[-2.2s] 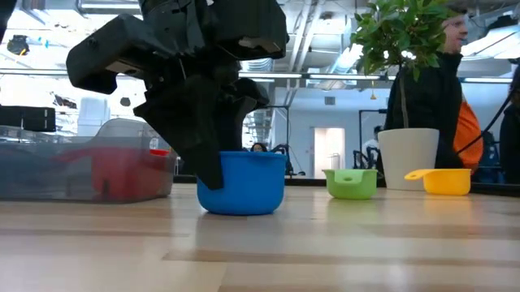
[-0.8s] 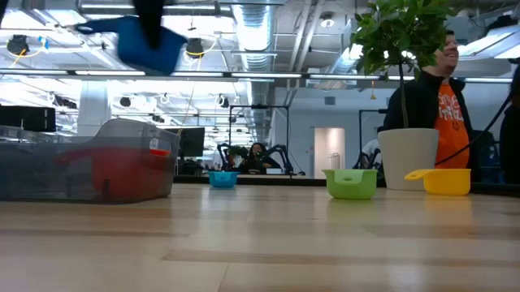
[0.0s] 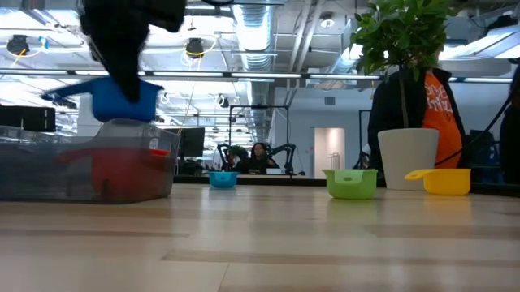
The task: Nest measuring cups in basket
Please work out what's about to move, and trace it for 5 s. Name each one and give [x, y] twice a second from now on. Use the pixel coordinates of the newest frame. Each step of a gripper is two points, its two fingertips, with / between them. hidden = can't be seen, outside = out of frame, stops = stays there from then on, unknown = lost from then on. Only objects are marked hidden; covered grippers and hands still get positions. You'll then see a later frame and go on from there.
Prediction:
large blue measuring cup: [116, 99] [126, 119] [123, 128] [121, 144] [121, 164] stops
robot's left gripper: [137, 104]/[137, 104] [143, 123]/[143, 123] [143, 130]/[143, 130] [136, 131]/[136, 130] [103, 120]/[103, 116] [138, 53]/[137, 51] [154, 50]/[152, 51] [149, 27]/[149, 27] [145, 25]/[146, 24] [149, 27]/[150, 26] [149, 27]/[150, 26]
robot's right gripper: outside/[458, 3] outside/[458, 3] outside/[458, 3] outside/[458, 3] [455, 1]/[456, 4] [421, 61]/[423, 61] [439, 103]/[441, 102] [434, 115]/[436, 114] [439, 139]/[446, 133] [458, 167]/[462, 159] [459, 175]/[462, 165]

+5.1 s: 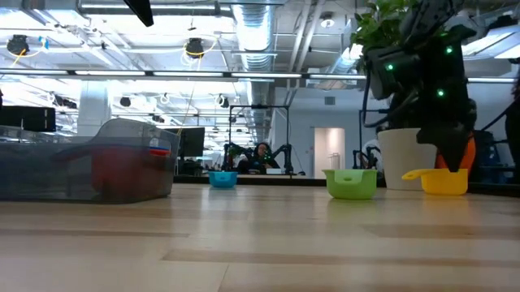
yellow measuring cup: [440, 181] [440, 181] [444, 181] [441, 173] [367, 91] [268, 47] [180, 71] [134, 83] [126, 95] [139, 103] [134, 113]
robot's left gripper: [149, 27]/[150, 26] [149, 27]/[150, 26] [148, 27]/[149, 26] [145, 28]/[146, 27] [143, 28]/[143, 27] [140, 26]/[140, 24] [108, 21]/[106, 17] [78, 42]/[75, 37] [86, 38]/[83, 32] stops
robot's right gripper: [453, 171]/[457, 161] [450, 177]/[452, 167] [448, 184]/[450, 178] [434, 175]/[434, 174] [363, 75]/[363, 76] [267, 47]/[268, 48] [140, 20]/[141, 21] [90, 62]/[91, 63] [118, 87]/[119, 88] [120, 89]/[124, 91] [112, 82]/[125, 92]

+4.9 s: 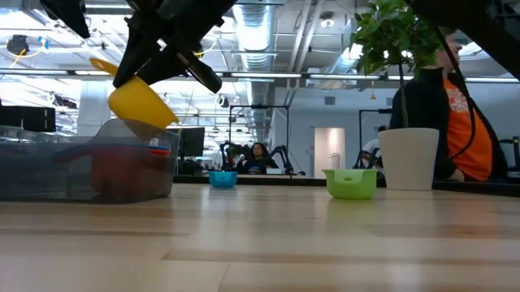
yellow measuring cup: [137, 101] [122, 154] [122, 160] stops
green measuring cup: [351, 183] [351, 183] [351, 183] [351, 183] [351, 183] [351, 183] [351, 183] [351, 183] [351, 183] [352, 183] [333, 173]
robot's left gripper: [87, 37]/[84, 31] [86, 37]/[83, 31] [86, 37]/[83, 31] [86, 37]/[84, 31] [89, 37]/[87, 30] [91, 39]/[89, 33] [95, 44]/[93, 39] [101, 52]/[99, 48] [103, 53]/[102, 50] stops
robot's right gripper: [114, 84]/[125, 91] [104, 73]/[123, 88] [115, 81]/[127, 91] [196, 76]/[197, 77] [282, 90]/[284, 90] [289, 78]/[290, 78] [334, 50]/[335, 50] [389, 90]/[390, 90] [379, 137]/[376, 133] [385, 186]/[366, 171] [376, 204]/[363, 193]

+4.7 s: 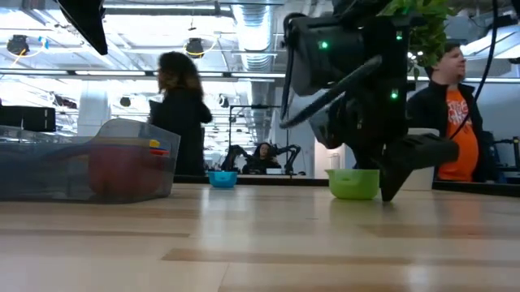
green measuring cup: [353, 183] [319, 166] [263, 124] [191, 65] [146, 63] [149, 70] stops
robot's left gripper: [105, 55]/[104, 52] [108, 54]/[107, 50] [110, 53]/[109, 49] [120, 49]/[118, 46] [109, 33]/[102, 23] [117, 21]/outside [119, 45]/[106, 26] [124, 44]/[114, 29] [124, 49]/[118, 41] [122, 50]/[115, 41] [115, 52]/[108, 44]
robot's right gripper: [387, 204]/[368, 187] [348, 194]/[347, 192] [248, 112]/[248, 112] [170, 36]/[171, 38] [118, 52]/[120, 54] [124, 60]/[126, 62] [123, 59]/[125, 61] [117, 51]/[119, 53] [118, 54]/[120, 56] [113, 49]/[120, 56] [117, 52]/[125, 60]

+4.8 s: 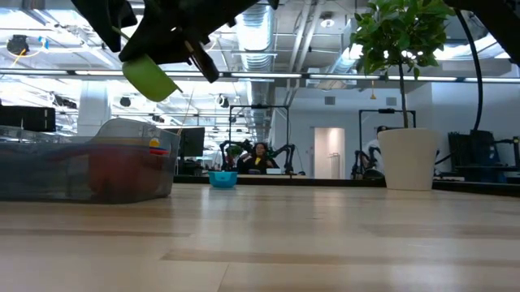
green measuring cup: [147, 72] [149, 66] [150, 62] [149, 63] [146, 64] [141, 66] [131, 77] [120, 97] [125, 105] [132, 107] [121, 140]
robot's left gripper: [117, 52]/[110, 44] [109, 55]/[102, 47] [108, 54]/[100, 46] [106, 54]/[98, 45] [102, 52]/[94, 43] [93, 50]/[82, 41] [84, 67]/[71, 60] [84, 83]/[69, 77] [85, 91]/[69, 86] [92, 93]/[78, 88] [91, 111]/[69, 106]
robot's right gripper: [116, 50]/[123, 59] [126, 43]/[133, 52] [119, 34]/[128, 46] [114, 23]/[135, 53] [172, 20]/[185, 41] [284, 24]/[292, 34] [351, 34]/[357, 38] [413, 32]/[421, 36] [421, 36]/[430, 40] stops

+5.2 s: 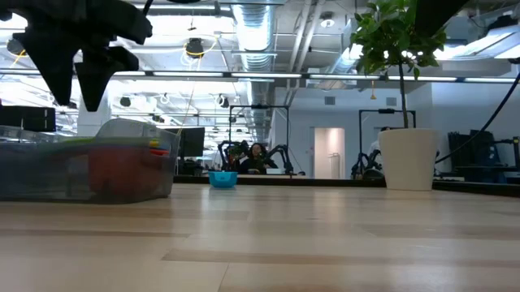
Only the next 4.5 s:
large blue measuring cup: [121, 168] [121, 168] [121, 168] [121, 168] [123, 168] [125, 168] [126, 168] [126, 168] [126, 168] [140, 168]
yellow measuring cup: [122, 160] [122, 160] [122, 160] [122, 160] [123, 160] [125, 161] [126, 161] [126, 161] [126, 161] [140, 162]
green measuring cup: [117, 153] [117, 153] [117, 153] [118, 153] [120, 154] [123, 155] [124, 155] [124, 155] [124, 155] [139, 156]
red measuring cup: [120, 173] [120, 173] [120, 173] [120, 173] [122, 173] [125, 173] [126, 173] [126, 173] [126, 173] [139, 173]
translucent gray plastic basket: [86, 165] [86, 165] [86, 165] [86, 165] [86, 165] [86, 165] [86, 165] [86, 165] [86, 165] [98, 165]
robot's left gripper: [91, 111]/[64, 105] [62, 104]/[35, 90] [44, 133]/[44, 133] [54, 150]/[54, 150] [33, 142]/[33, 142] [57, 159]/[57, 159] [47, 165]/[47, 165] [32, 106]/[32, 106] outside [1, 141]/[1, 141]
robot's right gripper: [418, 35]/[427, 39] [417, 34]/[425, 39] [413, 32]/[421, 37] [413, 31]/[420, 37] [408, 28]/[416, 35] stops

